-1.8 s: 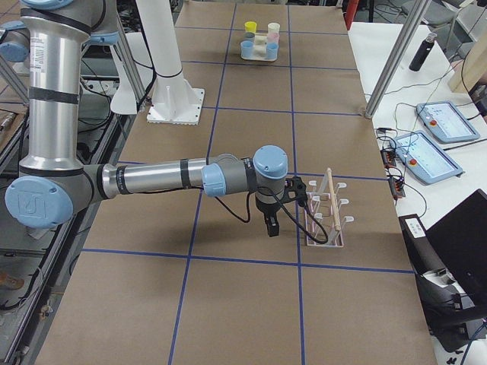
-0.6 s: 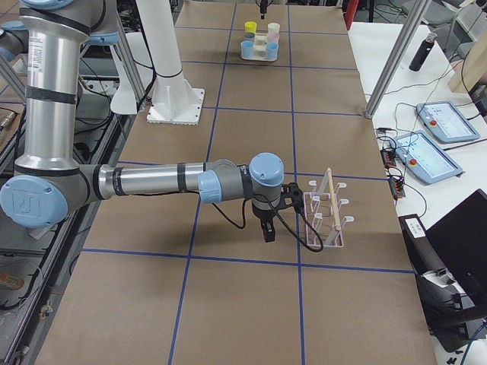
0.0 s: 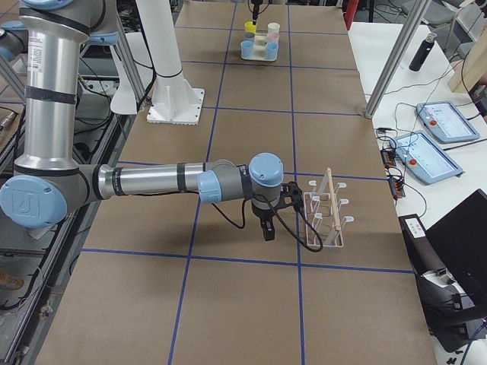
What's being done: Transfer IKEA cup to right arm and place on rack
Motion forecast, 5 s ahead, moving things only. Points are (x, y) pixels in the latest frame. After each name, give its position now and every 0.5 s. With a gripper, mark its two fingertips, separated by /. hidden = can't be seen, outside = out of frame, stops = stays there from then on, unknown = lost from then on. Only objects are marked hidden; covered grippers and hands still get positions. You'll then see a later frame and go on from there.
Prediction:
yellow cup: (250, 28) (250, 28) (254, 23) (259, 17) (267, 16) (279, 24) (285, 35) (284, 40) (282, 43) (277, 43) (271, 45)
robot's left gripper: (257, 21)/(255, 27) (253, 23)/(251, 27) (251, 27)/(251, 28) (255, 19)/(255, 19) (267, 9)/(267, 10) (281, 15)/(281, 15) (281, 37)/(281, 37) (279, 49)/(279, 48) (278, 47)/(279, 47) (272, 48)/(273, 47) (266, 50)/(266, 49)
robot's right gripper: (261, 211)/(267, 236) (261, 210)/(267, 235) (261, 210)/(267, 235) (264, 208)/(271, 232) (269, 187)/(275, 210) (275, 141)/(277, 163) (275, 96)/(275, 117) (273, 63)/(269, 84) (277, 48)/(268, 66) (279, 43)/(268, 60) (279, 43)/(267, 59)

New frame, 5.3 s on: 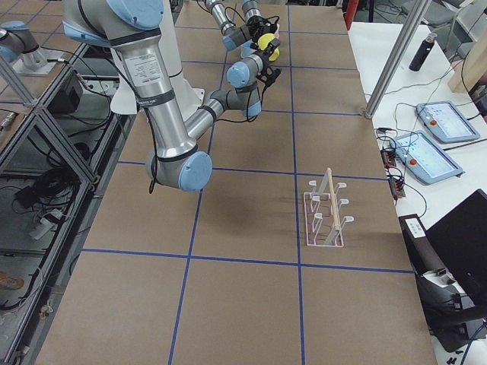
yellow cup: (269, 47) (268, 47) (270, 51) (277, 64) (285, 77) (290, 89) (291, 98) (291, 107) (291, 112) (296, 116) (307, 127)
robot's left gripper: (264, 51)/(264, 51) (262, 51)/(262, 51) (263, 51)/(264, 49) (263, 53)/(271, 40) (281, 45)/(288, 29) (304, 29)/(307, 24) (300, 14)/(297, 19) (286, 13)/(283, 19) (279, 18)/(277, 24) (276, 24)/(274, 28) (274, 27)/(273, 30)
robot's right gripper: (278, 43)/(267, 59) (278, 44)/(268, 58) (276, 44)/(268, 57) (276, 44)/(268, 56) (286, 61)/(280, 74) (297, 83)/(294, 99) (301, 103)/(300, 119) (299, 107)/(299, 123) (299, 107)/(299, 122) (299, 108)/(299, 123) (306, 111)/(306, 127)

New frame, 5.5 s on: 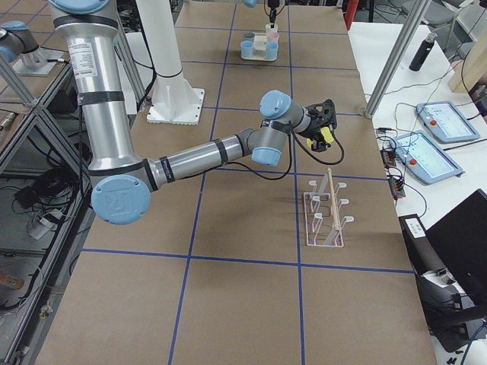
yellow cup: (320, 138) (317, 152) (314, 166) (311, 180) (311, 186) (310, 190) stops
white cup: (272, 30) (278, 22) (285, 14) (291, 6) (296, 8) (299, 13) (295, 25) (290, 32) (285, 37) (283, 40) (281, 43)
robot's left gripper: (273, 30)/(273, 30) (281, 21)/(281, 21) (288, 9)/(288, 9) (292, 3)/(292, 3) outside (296, 12)/(296, 12) (292, 26)/(292, 26) (285, 38)/(286, 38) (281, 42)/(281, 42) (278, 45)/(278, 45) (277, 47)/(277, 47)
robot's right gripper: (327, 128)/(329, 144) (320, 155)/(324, 171) (319, 168)/(323, 184) (317, 172)/(320, 187) (314, 172)/(318, 190) (316, 151)/(320, 172) (311, 113)/(309, 136) (299, 77)/(291, 99) (299, 54)/(285, 70) (295, 45)/(281, 58) (293, 43)/(279, 56)

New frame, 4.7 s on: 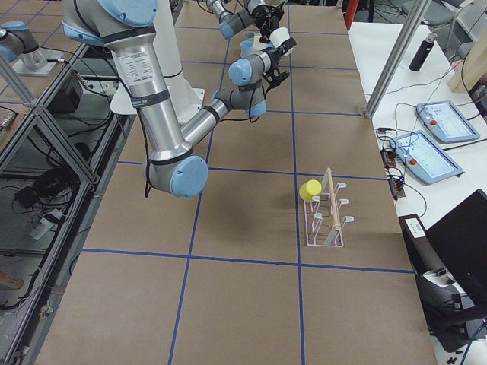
white cup: (282, 41) (281, 44) (282, 45) (284, 49) (285, 60) (290, 91) (294, 107) (299, 118) (304, 130) (308, 143) (315, 164)
robot's left gripper: (277, 47)/(277, 46) (277, 48)/(277, 47) (276, 50)/(277, 49) (275, 53)/(282, 42) (283, 52)/(288, 44) (293, 32)/(295, 34) (286, 25)/(285, 32) (277, 27)/(276, 34) (273, 31)/(273, 38) (272, 37)/(272, 39) (274, 38)/(274, 38)
robot's right gripper: (295, 42)/(280, 56) (292, 43)/(278, 56) (291, 43)/(280, 54) (292, 45)/(283, 56) (292, 59)/(285, 73) (292, 85)/(289, 101) (296, 105)/(295, 122) (300, 114)/(300, 131) (302, 117)/(303, 134) (307, 130)/(308, 148) (319, 159)/(321, 176)

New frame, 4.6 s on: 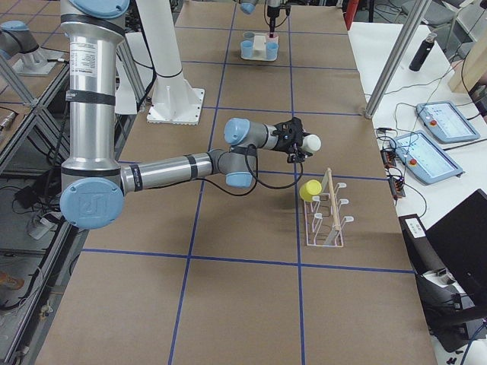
white cup: (309, 144) (316, 168) (323, 190) (324, 198) (322, 195) stops
pink cup: (272, 40) (277, 35) (281, 31) (282, 28) (283, 27) stops
robot's left gripper: (272, 38)/(272, 39) (275, 37)/(275, 37) (281, 28)/(281, 28) (282, 25)/(282, 26) (283, 24)/(283, 24) stops
robot's right gripper: (309, 134)/(310, 151) (321, 162)/(322, 180) (326, 181)/(327, 199) (326, 191)/(327, 208) (323, 191)/(324, 209) (323, 185)/(325, 202) (326, 181)/(328, 199) (327, 183)/(328, 200) stops

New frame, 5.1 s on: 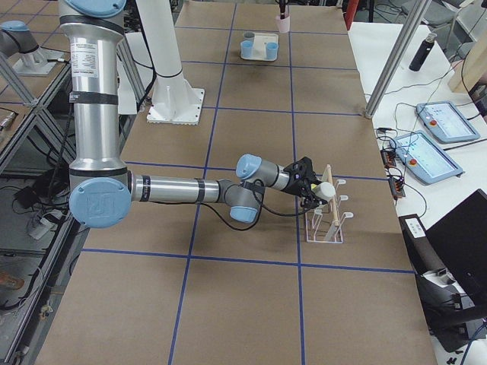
white cup: (323, 193) (317, 199) (313, 202) stops
pink cup: (283, 24) (283, 24) (287, 23) (298, 21) (309, 19) (309, 22) (305, 26) (300, 29) (295, 31) (291, 33) (289, 34)
robot's left gripper: (283, 21)/(283, 21) (283, 21)/(283, 21) (286, 20)/(286, 20) (296, 17)/(296, 17) (304, 18)/(305, 18) (305, 26)/(305, 26) (300, 32)/(300, 31) (294, 37)/(294, 36) (288, 39)/(289, 38) (285, 37)/(285, 37) (282, 38)/(282, 37)
robot's right gripper: (324, 186)/(326, 202) (323, 183)/(326, 204) (323, 171)/(326, 193) (320, 136)/(320, 161) (314, 94)/(309, 118) (304, 60)/(296, 81) (299, 43)/(287, 60) (298, 37)/(286, 51) stops

